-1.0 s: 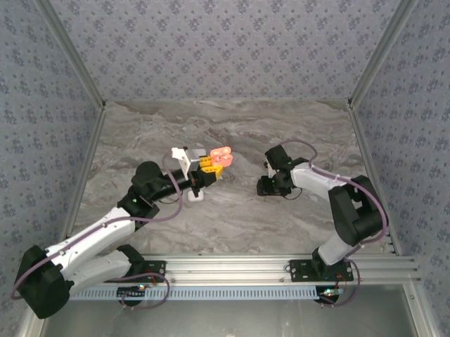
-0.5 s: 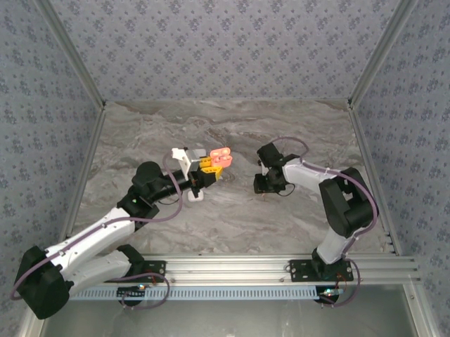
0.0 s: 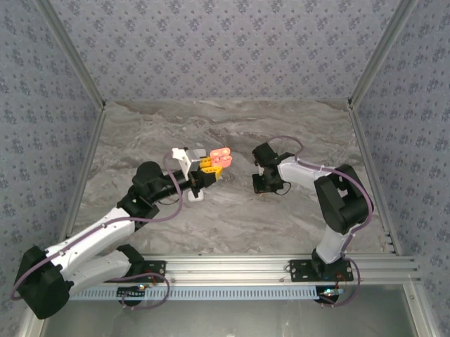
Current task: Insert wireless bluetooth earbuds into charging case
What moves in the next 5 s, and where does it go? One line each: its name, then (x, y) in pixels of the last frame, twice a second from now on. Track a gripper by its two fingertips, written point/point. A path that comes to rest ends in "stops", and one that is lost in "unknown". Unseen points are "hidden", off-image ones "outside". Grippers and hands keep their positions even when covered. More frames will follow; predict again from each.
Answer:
pink charging case: (221, 157) (219, 161) (222, 163) (227, 163) (231, 164) (232, 166) (232, 166) (232, 165) (232, 164) (232, 166) (229, 171)
pink earbud: (261, 194) hidden hidden hidden (235, 160) (234, 164) (234, 167) (236, 167) hidden hidden hidden
robot's left gripper: (219, 162)/(221, 166) (218, 165)/(220, 169) (221, 167)/(223, 171) (229, 167)/(230, 171) stops
robot's right gripper: (257, 189)/(262, 188) (257, 180)/(261, 180) (256, 155)/(260, 153) (242, 155)/(246, 151) (237, 157)/(240, 152) (236, 162)/(239, 158) (232, 166)/(241, 154) (241, 156)/(258, 137) (228, 169)/(240, 152) (227, 175)/(236, 156) (232, 181)/(243, 158)

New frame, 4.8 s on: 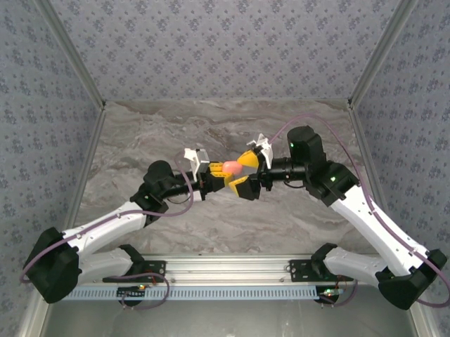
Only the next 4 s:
pink charging case: (232, 168) (224, 175) (205, 195) (196, 210) (197, 214) stops
robot's left gripper: (230, 168)/(232, 172) (223, 171)/(225, 174) (202, 201)/(206, 201) (195, 214)/(198, 213) (188, 217)/(199, 215) (176, 190)/(193, 187) (128, 158)/(154, 151) (126, 167)/(152, 164) (126, 166)/(151, 164)
robot's right gripper: (230, 184)/(237, 161) (239, 170)/(257, 148) (239, 167)/(259, 147) (241, 166)/(261, 147) (241, 166)/(262, 147) (265, 158)/(291, 149) (308, 159)/(335, 164) (301, 167)/(326, 168) (301, 158)/(325, 159)

